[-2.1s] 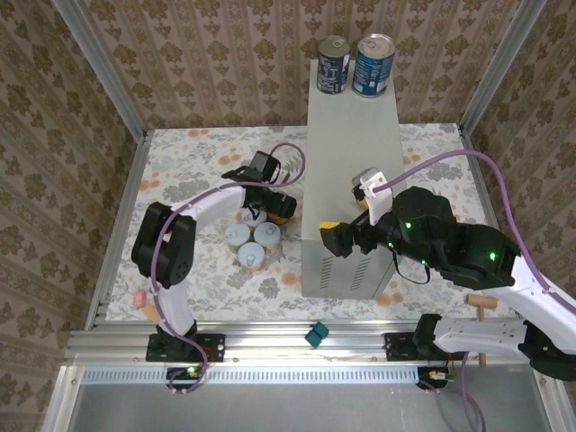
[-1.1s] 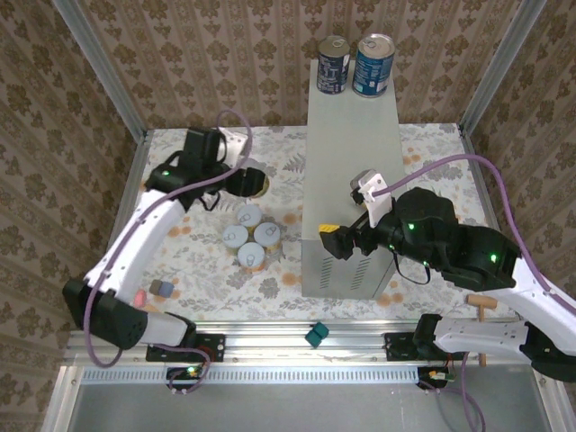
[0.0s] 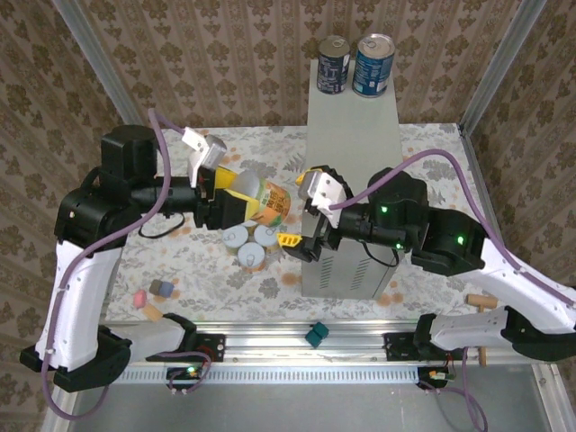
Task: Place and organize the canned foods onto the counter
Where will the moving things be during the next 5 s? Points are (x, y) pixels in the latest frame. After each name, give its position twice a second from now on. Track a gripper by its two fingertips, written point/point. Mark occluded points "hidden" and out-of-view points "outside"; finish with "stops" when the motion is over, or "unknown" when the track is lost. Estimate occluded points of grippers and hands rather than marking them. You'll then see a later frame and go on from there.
orange can with white lid: (262, 198) (262, 198) (266, 196) (294, 185) (354, 175) (362, 177) (370, 179) (373, 170) (375, 139) (376, 112) (371, 103)
robot's left gripper: (246, 185)/(257, 204) (248, 188)/(258, 208) (248, 184)/(259, 204) (234, 172)/(249, 205) (236, 173)/(253, 200) (232, 174)/(249, 199) (231, 172)/(248, 195) (233, 172)/(249, 195) (244, 168)/(260, 188) (255, 158)/(282, 178) (256, 157)/(284, 177)
robot's right gripper: (279, 233)/(297, 185) (255, 225)/(275, 180) (255, 218)/(274, 183) (292, 200)/(313, 175) (344, 189)/(370, 173) (350, 190)/(379, 174) (353, 192)/(385, 176) (361, 185)/(389, 172) (371, 142)/(399, 136) (366, 121)/(392, 115) (361, 113)/(388, 106)

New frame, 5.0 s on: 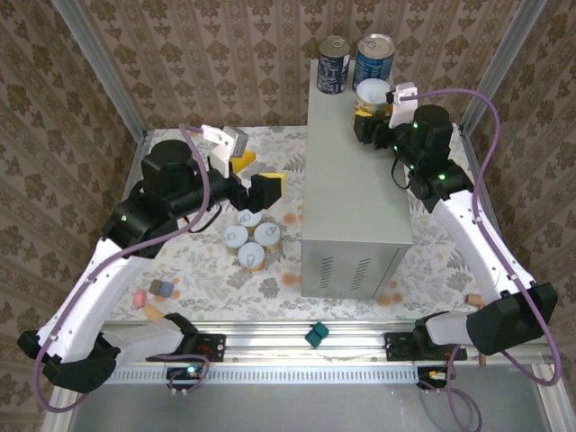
robot's left gripper: (256, 157)/(284, 177) (252, 158)/(280, 178) (250, 158)/(278, 179) (248, 159)/(277, 180) (247, 159)/(276, 180) (247, 159)/(276, 180) (247, 160)/(276, 181) (246, 163)/(275, 184) (244, 163)/(273, 185) stops
robot's right gripper: (361, 113)/(388, 106) (360, 112)/(388, 105) (359, 110)/(388, 103) (359, 111)/(387, 105) (362, 111)/(390, 105) (382, 110)/(419, 107) (410, 115)/(441, 120) (402, 108)/(430, 115) (393, 109)/(421, 115) stops

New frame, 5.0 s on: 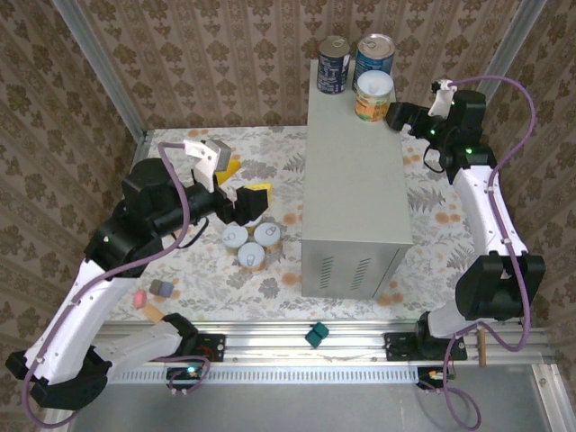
green pull-tab can: (236, 239) (236, 239) (236, 239) (236, 239) (236, 239) (236, 239) (236, 239) (235, 237) (233, 223) (235, 209) (256, 198)
robot's left gripper: (240, 166)/(270, 187) (229, 173)/(262, 190) (214, 218)/(249, 226) (208, 253)/(242, 250) (218, 248)/(248, 242) (220, 244)/(249, 238) (220, 243)/(244, 238) (218, 246)/(240, 241) (208, 234)/(231, 231) (225, 211)/(248, 216) (243, 194)/(263, 206)
robot's right gripper: (391, 108)/(419, 114) (390, 121)/(429, 120) (335, 183)/(370, 155) (273, 243)/(294, 202) (267, 261)/(286, 220) (276, 259)/(295, 218) (276, 258)/(295, 217) (278, 258)/(298, 217) (286, 256)/(306, 214) (308, 246)/(332, 204) (346, 237)/(377, 199)

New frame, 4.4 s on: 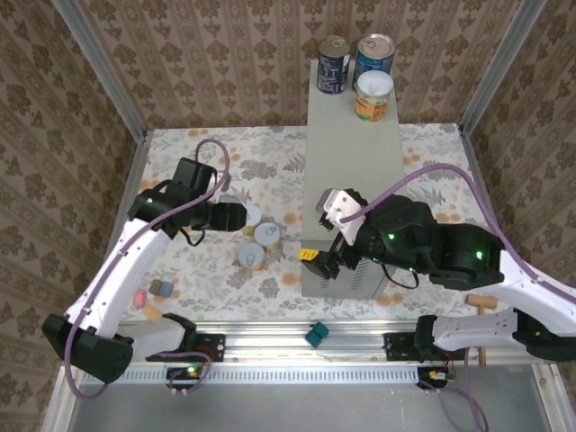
green pull-tab can: (231, 212) (252, 200) (273, 189) (300, 192) (320, 200) (330, 207) (331, 212) (332, 215) (336, 214) (343, 210) (350, 207)
robot's left gripper: (217, 216)/(241, 218) (238, 198)/(259, 209) (259, 186)/(278, 202) (286, 186)/(302, 206) (303, 191)/(316, 214) (317, 201)/(328, 225) (320, 209)/(329, 235) (320, 208)/(329, 234) (324, 204)/(335, 242) (317, 207)/(328, 248) (334, 189)/(347, 231)
robot's right gripper: (301, 249)/(325, 207) (340, 239)/(370, 199) (360, 236)/(393, 200) (361, 242)/(393, 206) (345, 248)/(373, 209) (335, 243)/(363, 203) (322, 237)/(350, 196) (322, 231)/(342, 202) (325, 230)/(347, 201) (331, 225)/(355, 200) (338, 223)/(361, 199)

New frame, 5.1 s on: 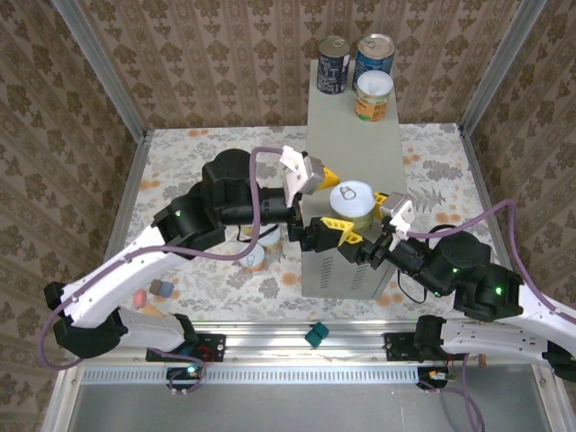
green pull-tab can: (352, 206) (353, 206) (354, 205) (349, 186) (338, 152) (331, 135) (333, 118) (335, 103) stops
robot's left gripper: (339, 184)/(351, 226) (354, 184)/(364, 219) (360, 186)/(367, 215) (350, 172)/(364, 199) (335, 135)/(354, 158) (327, 122)/(346, 142) (329, 101)/(347, 120) (332, 87)/(349, 104) (332, 86)/(350, 102) (327, 84)/(346, 100) (324, 94)/(347, 113)
robot's right gripper: (336, 225)/(359, 200) (335, 226)/(357, 201) (336, 225)/(361, 199) (347, 227)/(379, 194) (366, 230)/(400, 200) (372, 231)/(405, 201) stops

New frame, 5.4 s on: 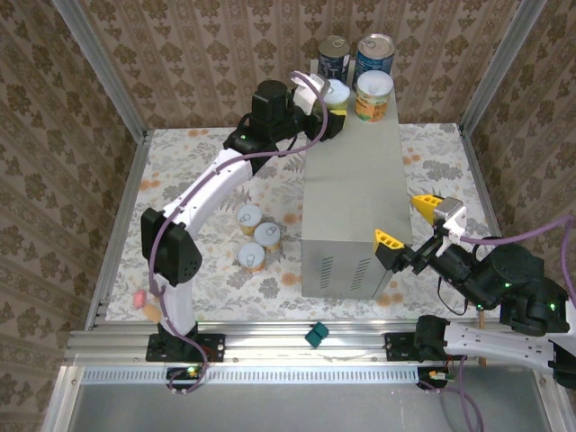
robot's left gripper: (323, 97)/(344, 114) (323, 97)/(344, 114) (324, 97)/(344, 113) (324, 95)/(345, 112) (325, 93)/(345, 109) (324, 92)/(346, 110) (315, 97)/(341, 118) (266, 126)/(297, 147) (223, 202)/(257, 212) (223, 253)/(255, 258) (229, 261)/(260, 269)
robot's right gripper: (375, 229)/(409, 200) (375, 229)/(409, 200) (375, 229)/(409, 200) (375, 229)/(409, 200) (375, 229)/(409, 200) (375, 229)/(409, 200) (375, 229)/(409, 201) (368, 226)/(404, 198) (332, 212)/(369, 178) (284, 265)/(305, 222) (272, 274)/(291, 229)

